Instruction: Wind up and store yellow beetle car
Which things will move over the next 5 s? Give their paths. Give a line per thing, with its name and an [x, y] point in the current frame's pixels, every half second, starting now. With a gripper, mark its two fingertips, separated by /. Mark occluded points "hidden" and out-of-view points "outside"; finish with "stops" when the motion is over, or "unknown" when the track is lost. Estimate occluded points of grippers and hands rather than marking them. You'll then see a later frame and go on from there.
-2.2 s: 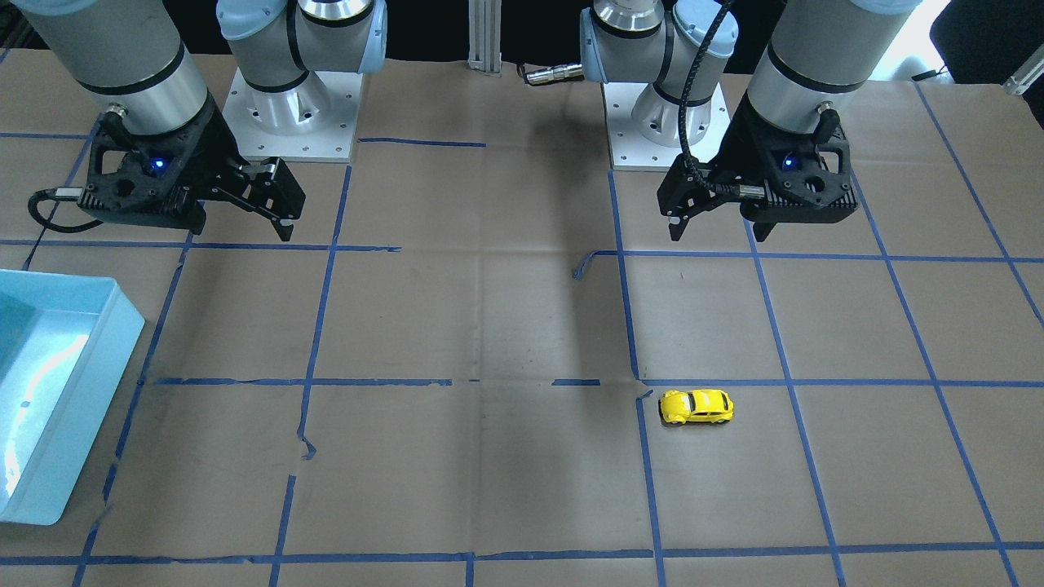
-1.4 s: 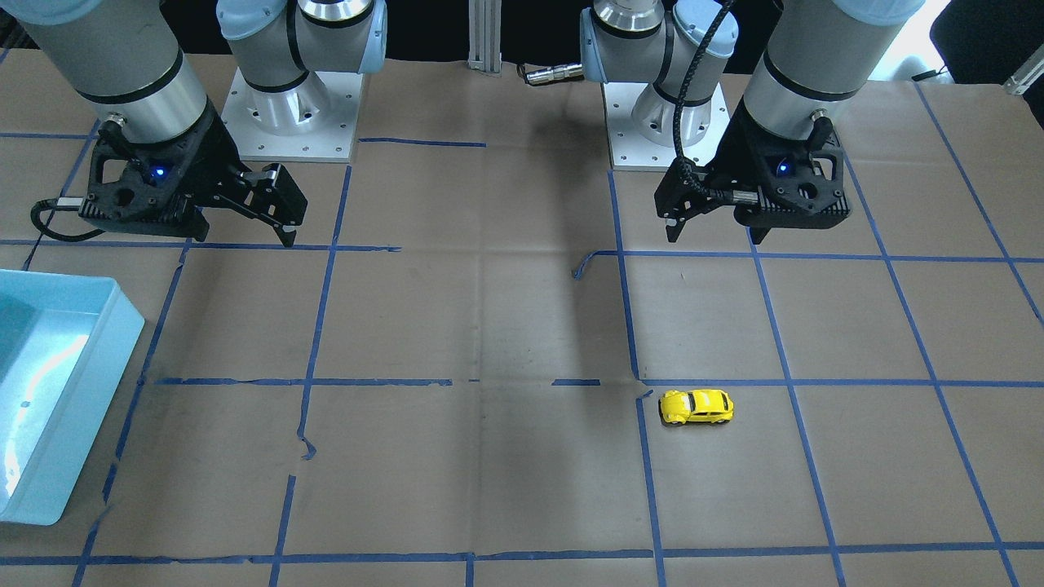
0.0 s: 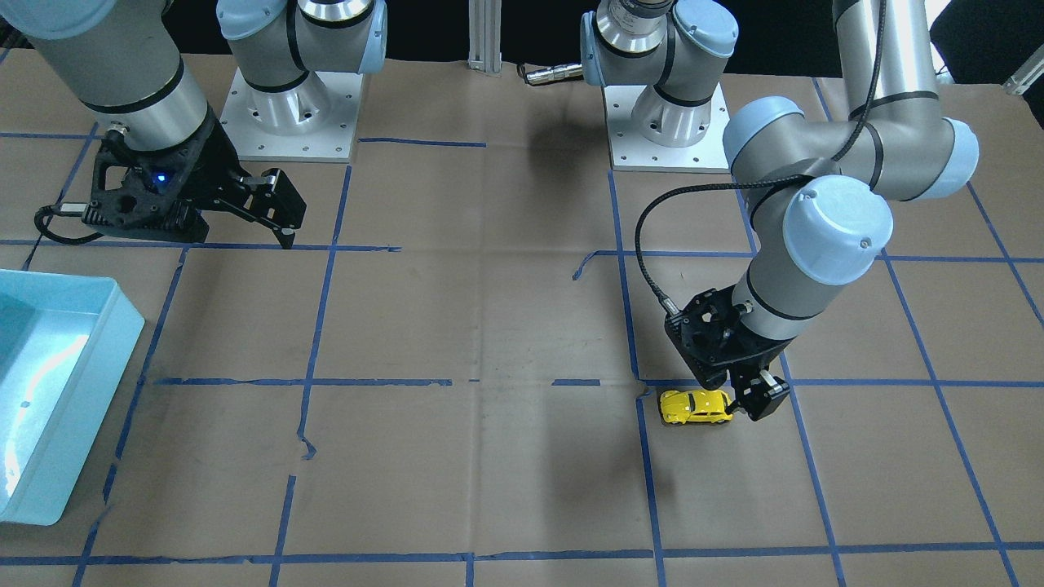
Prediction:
yellow beetle toy car: [697, 408] [697, 408] [697, 408] [697, 408] [694, 408] [678, 411] [658, 416] [655, 418] [661, 419] [668, 420] [672, 421]
robot's left gripper: [730, 406]/[690, 349] [733, 406]/[714, 348] [717, 421]/[702, 367] [711, 424]/[697, 378] [706, 416]/[699, 390] [676, 424]/[671, 397] [659, 429]/[657, 402] [663, 431]/[660, 404] [669, 432]/[664, 405] [677, 432]/[672, 406] [683, 433]/[678, 407]

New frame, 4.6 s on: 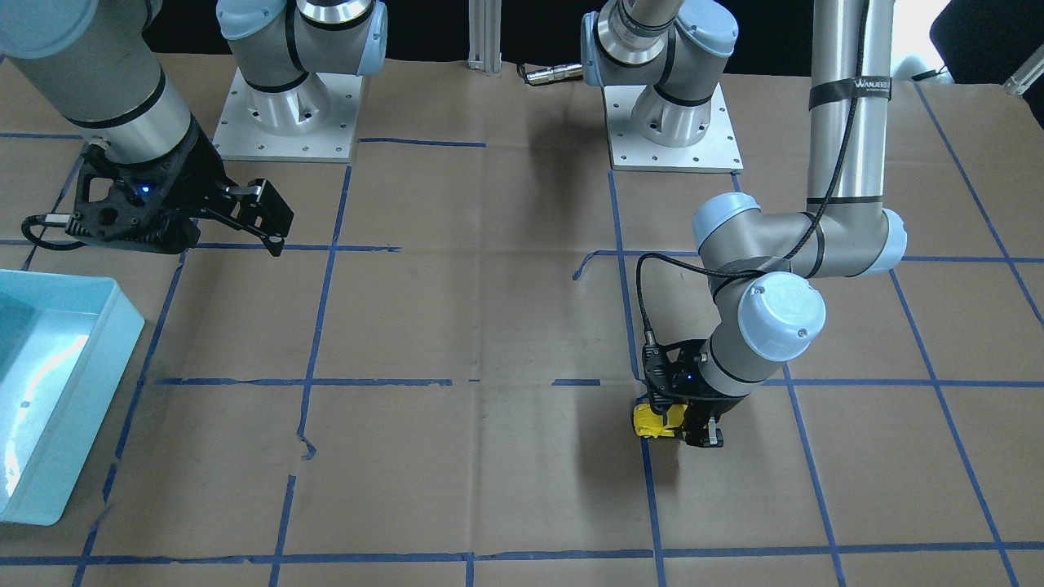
yellow beetle toy car: [669, 421] [673, 422] [678, 422] [690, 422] [699, 423] [709, 424] [720, 424] [735, 424] [749, 424] [762, 424] [746, 426]
robot's left gripper: [678, 433]/[673, 406] [685, 434]/[679, 407] [686, 435]/[681, 408] [700, 434]/[694, 408] [707, 436]/[701, 409] [714, 437]/[707, 411] [731, 437]/[724, 410] [743, 436]/[737, 410] [760, 436]/[753, 410] [774, 437]/[766, 410] [788, 436]/[779, 410]
robot's right gripper: [277, 248]/[200, 241] [275, 251]/[199, 243] [275, 253]/[199, 245] [276, 253]/[200, 244] [277, 254]/[201, 246] [278, 256]/[201, 248] [279, 260]/[202, 252] [281, 264]/[205, 256] [286, 269]/[210, 261] stops

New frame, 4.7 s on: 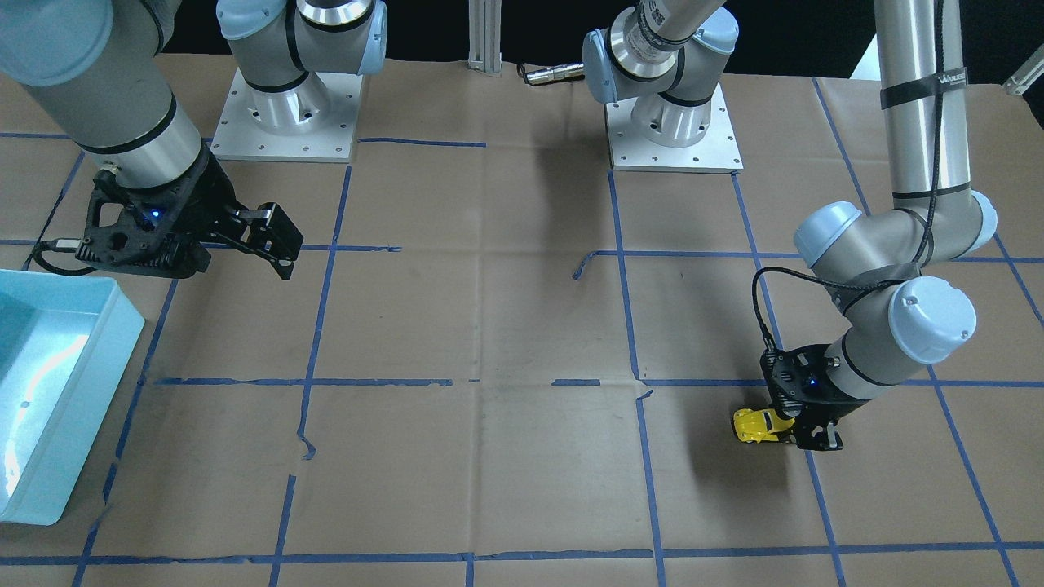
yellow beetle toy car: [768, 424] [726, 428] [683, 432] [610, 440] [321, 478] [171, 502] [104, 515] stops
robot's left gripper: [781, 437]/[773, 410] [792, 436]/[783, 410] [795, 440]/[782, 402] [786, 416]/[757, 357] [766, 341]/[704, 291] [770, 287]/[692, 275] [761, 273]/[686, 270] [768, 267]/[692, 263] stops
robot's right gripper: [286, 272]/[211, 265] [286, 272]/[210, 265] [290, 276]/[216, 269] [291, 282]/[216, 276] [292, 282]/[217, 275] [293, 281]/[218, 275] [291, 282]/[216, 276] [278, 309]/[201, 324] [200, 382]/[131, 430] [163, 412]/[118, 478] [133, 429]/[108, 498]

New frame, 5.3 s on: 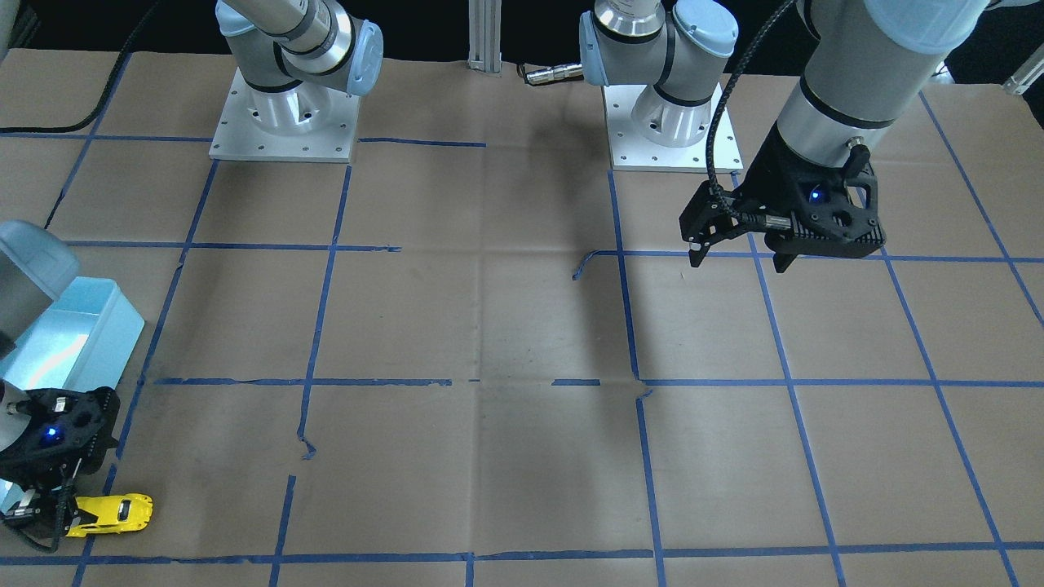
yellow beetle toy car: [104, 515] [104, 515] [103, 515] [99, 512] [72, 485] [47, 461] hidden hidden hidden [11, 344] [16, 352]
robot's right gripper: [112, 447]/[91, 515] [106, 470]/[86, 538] [110, 479]/[91, 542] [101, 499]/[89, 532] [90, 481]/[70, 519] [55, 431]/[14, 458] outside outside outside [18, 335]/outside [30, 357]/outside

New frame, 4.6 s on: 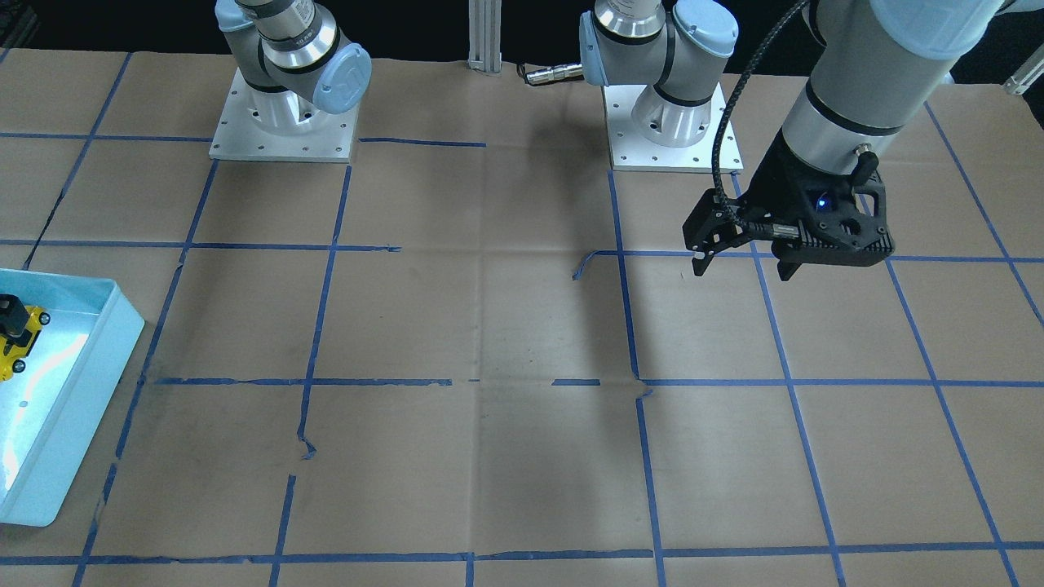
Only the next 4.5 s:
yellow beetle toy car: [11, 344] [18, 354] [24, 363] [29, 372] stops
robot's left gripper: [777, 275]/[699, 270] [772, 280]/[696, 275] [775, 278]/[697, 273] [773, 280]/[696, 274] [774, 278]/[697, 273] [776, 278]/[699, 272] [781, 287]/[703, 282] [780, 293]/[702, 288] [783, 301]/[705, 296] [783, 301]/[705, 297]
robot's right gripper: [23, 341]/outside [31, 358]/outside [34, 359]/outside [20, 351]/outside [53, 330]/outside [148, 269]/[65, 255] [232, 236]/[148, 230] [279, 244]/[195, 244] [283, 244]/[199, 245] [283, 235]/[199, 236]

